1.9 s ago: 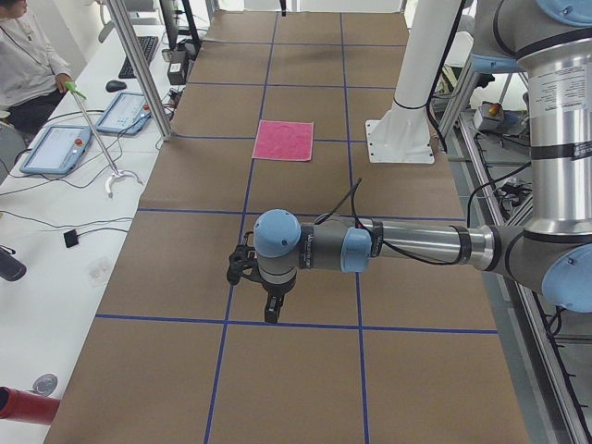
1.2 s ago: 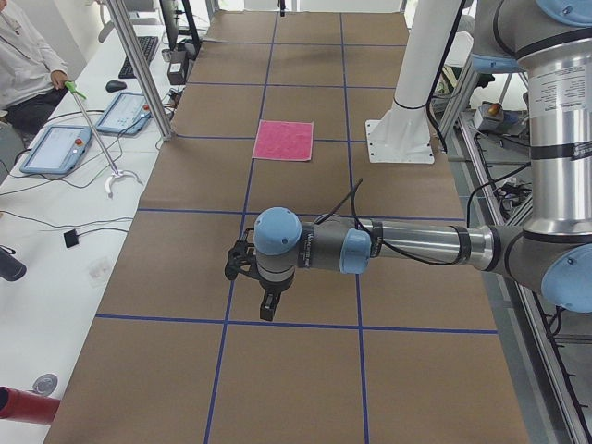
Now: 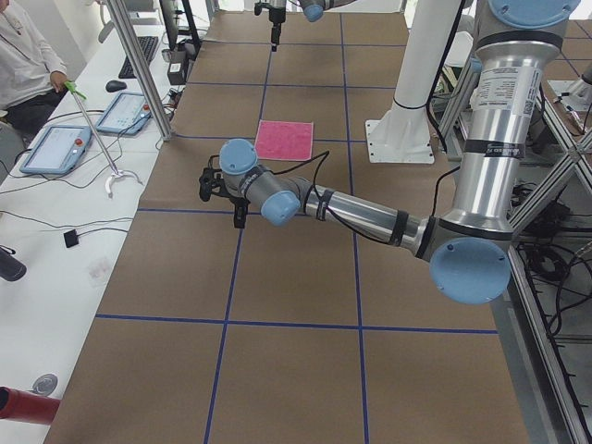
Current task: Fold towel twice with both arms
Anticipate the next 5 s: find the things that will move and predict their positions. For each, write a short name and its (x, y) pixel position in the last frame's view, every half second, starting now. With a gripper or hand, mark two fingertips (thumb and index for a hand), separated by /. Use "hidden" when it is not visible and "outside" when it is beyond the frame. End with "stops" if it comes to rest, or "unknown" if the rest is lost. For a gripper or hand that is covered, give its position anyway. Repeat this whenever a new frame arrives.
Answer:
hand on the left: outside outside outside outside (10, 56)/(16, 57) (19, 94)/(24, 98) (27, 117)/(31, 124) (27, 92)/(33, 97) (29, 68)/(35, 72) (41, 58)/(48, 63) (44, 50)/(51, 53)
hand on the right: (68, 80)/(64, 91) (68, 80)/(64, 91) (68, 80)/(64, 91) (68, 80)/(64, 91) (68, 80)/(64, 91) (68, 81)/(64, 91) (65, 80)/(61, 89) (57, 73)/(51, 82) (49, 67)/(42, 75) (48, 65)/(38, 73) (44, 62)/(33, 67)
robot's left gripper: (241, 224)/(246, 197) (259, 176)/(253, 153) (275, 154)/(266, 135) (294, 148)/(285, 129) (301, 154)/(293, 136) (307, 159)/(299, 141) (307, 161)/(300, 146) (306, 160)/(301, 148) stops
robot's right gripper: (277, 53)/(279, 47) (279, 77)/(286, 71) (284, 93)/(295, 90) (290, 102)/(303, 102) (298, 110)/(312, 111) (302, 112)/(315, 113) stops

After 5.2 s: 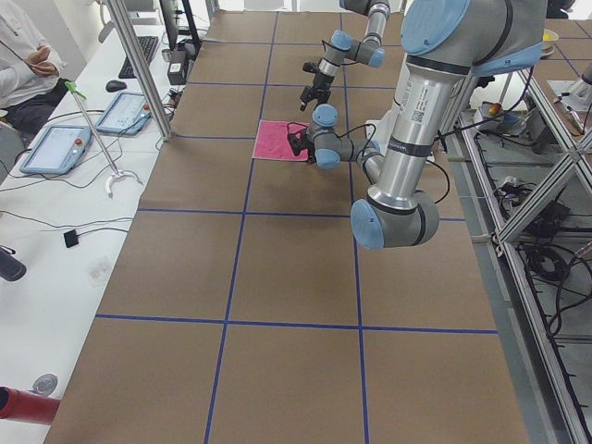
robot's right gripper: (303, 113)/(316, 113) (303, 113)/(316, 113) (303, 113)/(316, 113) (303, 113)/(316, 113) (309, 120)/(321, 118) stops

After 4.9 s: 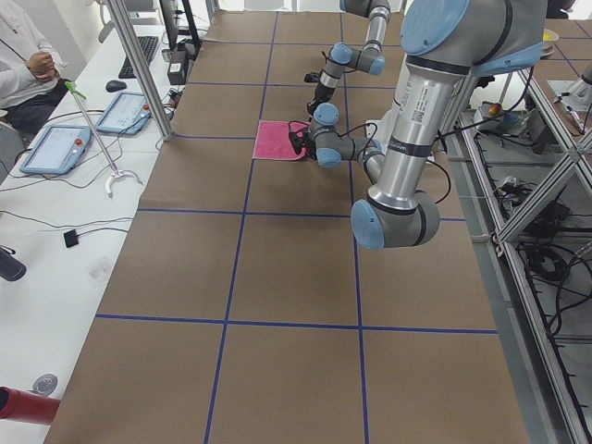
hand on the right: (47, 64)/(36, 69) (46, 63)/(35, 67) (46, 63)/(35, 67) (54, 69)/(45, 76) (60, 74)/(54, 82) stops
robot's left gripper: (307, 154)/(307, 154) (312, 144)/(312, 144) (315, 139)/(315, 139) (304, 143)/(304, 143) (293, 143)/(293, 143) (286, 145)/(286, 145) (283, 148)/(283, 148) (282, 148)/(282, 148) (279, 147)/(279, 147) (276, 149)/(274, 145) (272, 154)/(264, 138)
robot's right gripper: (312, 124)/(312, 124) (312, 116)/(312, 116) (316, 112)/(316, 112) (304, 114)/(304, 114) (293, 113)/(293, 113) (286, 113)/(286, 113) (283, 113)/(283, 113) (282, 114)/(282, 114) (281, 114)/(281, 114) (274, 116)/(278, 115) (261, 112)/(274, 108)

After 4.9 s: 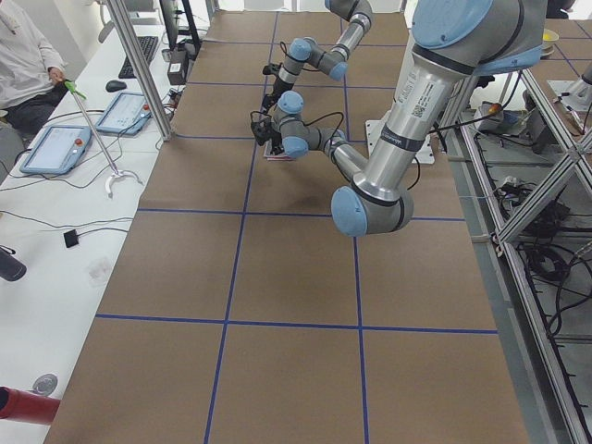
robot's left gripper: (271, 153)/(264, 138) (278, 155)/(270, 137) (285, 156)/(277, 138) (289, 162)/(281, 145) (293, 161)/(286, 147) (295, 159)/(289, 146) (295, 156)/(290, 147) (296, 157)/(289, 147) (296, 158)/(287, 148) stops
robot's right gripper: (263, 113)/(275, 110) (256, 100)/(266, 93) (251, 75)/(255, 66) (250, 65)/(252, 55) stops

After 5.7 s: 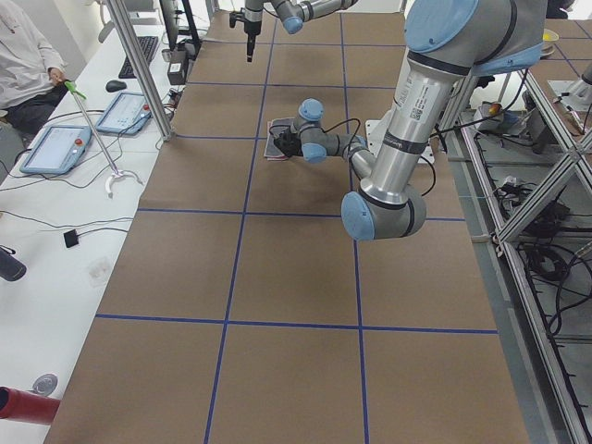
pink and grey towel: (280, 140) (277, 145) (277, 154) (276, 156) (276, 152) (280, 147) stops
hand on the left: outside (17, 36)/(17, 30) (39, 55)/(45, 56) (52, 63)/(61, 68) (56, 62)/(65, 68) (57, 64)/(67, 69) (58, 65)/(68, 70) (58, 65)/(68, 70) (58, 65)/(68, 69) (61, 63)/(71, 69) (62, 61)/(72, 68)
hand on the right: (60, 75)/(54, 83) (61, 72)/(55, 81) (61, 69)/(57, 80) (60, 66)/(59, 78) (60, 64)/(60, 78) (61, 65)/(61, 79) (63, 66)/(63, 79) (63, 65)/(63, 79) (64, 65)/(63, 79) (65, 63)/(68, 77) (65, 61)/(68, 76)
robot's left gripper: (288, 153)/(288, 153) (276, 154)/(276, 153) (278, 163)/(278, 163) (278, 156)/(278, 156) (277, 136)/(277, 136) (287, 127)/(287, 127) (290, 131)/(288, 125) (291, 136)/(285, 118) (288, 155)/(288, 138) (273, 192)/(279, 174) (257, 243)/(269, 220)
robot's right gripper: (252, 64)/(254, 54) (253, 64)/(255, 54) (253, 64)/(254, 54) (253, 64)/(254, 54) (253, 64)/(254, 54) (253, 64)/(254, 54) (253, 64)/(254, 54) (253, 63)/(255, 54) (254, 43)/(254, 34) (269, 20)/(267, 11) (284, 12)/(283, 4)

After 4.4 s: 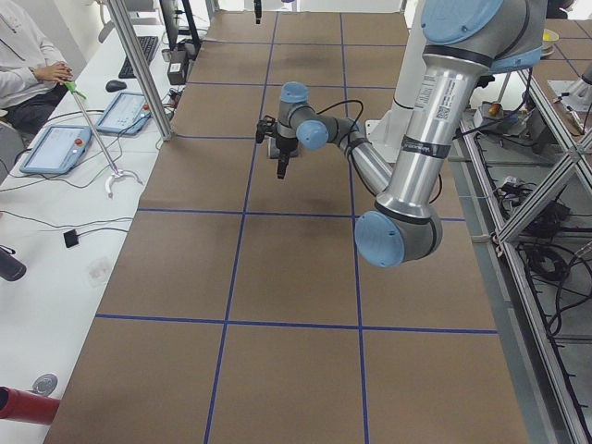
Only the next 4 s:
hand on the left: (61, 63)/(71, 69) (62, 62)/(72, 68) (63, 60)/(73, 67) (63, 59)/(72, 65) (60, 58)/(70, 64) (53, 53)/(63, 57) (44, 45)/(53, 48) (28, 37)/(38, 39) (12, 30)/(22, 31)
hand on the right: (65, 63)/(68, 78) (65, 62)/(68, 76) (65, 60)/(68, 74) (65, 58)/(68, 71) (63, 56)/(70, 65) (56, 48)/(64, 58) (46, 39)/(53, 49) (32, 30)/(33, 40) (18, 21)/(12, 31)
robot's left gripper: (278, 182)/(283, 164) (259, 226)/(270, 205) (263, 293)/(275, 264) (285, 325)/(292, 292) (283, 332)/(289, 297) (279, 325)/(287, 292) stops
robot's right gripper: (263, 24)/(262, 14) (282, 12)/(282, 5) (283, 12)/(283, 4) (282, 16)/(282, 8) stops

